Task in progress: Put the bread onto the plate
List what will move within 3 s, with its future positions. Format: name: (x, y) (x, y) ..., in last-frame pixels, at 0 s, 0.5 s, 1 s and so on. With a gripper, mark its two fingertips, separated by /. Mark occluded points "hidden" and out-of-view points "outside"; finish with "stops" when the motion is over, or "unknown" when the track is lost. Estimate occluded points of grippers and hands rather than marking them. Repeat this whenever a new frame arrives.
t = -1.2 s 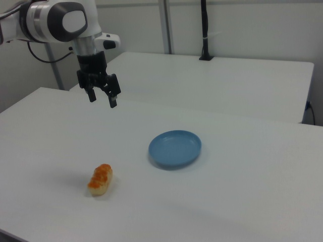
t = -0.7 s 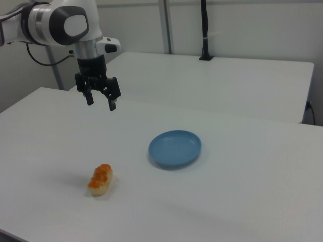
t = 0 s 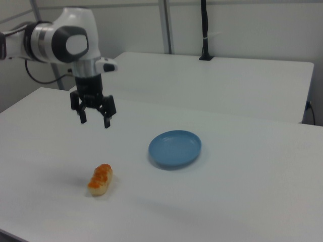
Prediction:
orange-topped bread roll: (100, 179) (109, 168) (117, 157) (126, 145) (145, 145) (164, 144) (182, 144)
gripper: (108, 127)/(86, 123) (110, 171)/(88, 170) (112, 182)/(95, 183) (131, 148)/(126, 148) (173, 147)/(168, 146) (186, 146)/(177, 145) (181, 124)/(163, 121)

